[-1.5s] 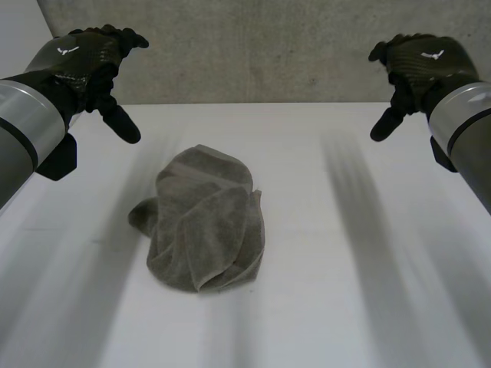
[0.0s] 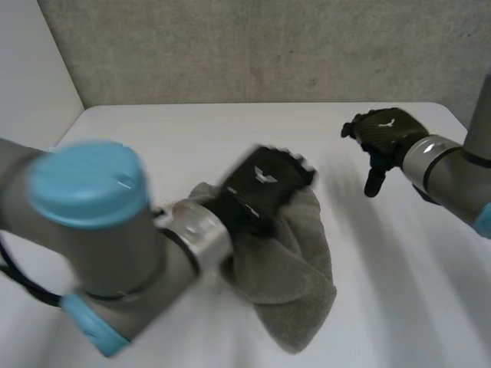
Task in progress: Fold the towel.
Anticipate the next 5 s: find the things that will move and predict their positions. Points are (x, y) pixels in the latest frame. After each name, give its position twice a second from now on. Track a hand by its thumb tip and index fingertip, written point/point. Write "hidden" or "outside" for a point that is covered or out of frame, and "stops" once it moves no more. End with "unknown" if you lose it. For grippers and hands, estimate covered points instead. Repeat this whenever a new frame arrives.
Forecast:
gray towel: (265, 255) (264, 253) (254, 195) (246, 128) (255, 168) (265, 208) (275, 219) (288, 186) (313, 157) (325, 160) (313, 188)
left robot hand: (269, 232)/(313, 174) (184, 206)/(208, 163) (183, 171)/(196, 148) (174, 132)/(191, 107) (175, 176)/(205, 147) (176, 219)/(219, 187) (177, 223)/(222, 183) (177, 166)/(208, 113) (215, 167)/(241, 110) (231, 204)/(247, 167) (193, 200)/(206, 184)
right robot hand: (370, 194)/(343, 135) (299, 216)/(270, 174) (294, 172)/(273, 145) (321, 137)/(296, 105) (326, 174)/(293, 142) (331, 211)/(290, 179) (344, 208)/(301, 175) (366, 145)/(335, 108) (386, 90)/(360, 48) (393, 90)/(368, 52) (379, 140)/(354, 109)

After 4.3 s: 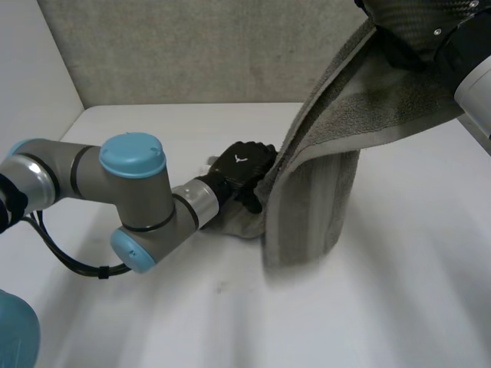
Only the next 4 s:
gray towel: (331, 146) (316, 182) (309, 196) (302, 209) (297, 211) (277, 135) (263, 107) (259, 142) (256, 177)
left robot hand: (257, 211)/(276, 159) (191, 193)/(203, 180) (195, 211)/(211, 191) (199, 228)/(220, 201) (205, 209)/(224, 185) (173, 138)/(185, 113) (149, 127)/(158, 101) (148, 170)/(159, 144) (146, 212)/(159, 187)
right robot hand: (398, 65)/(374, 24) (384, 127)/(359, 94) (371, 159)/(346, 130) (358, 190)/(333, 167) (354, 186)/(330, 164) (359, 126)/(335, 95) (364, 124)/(342, 89) (367, 174)/(351, 143) (369, 224)/(359, 196)

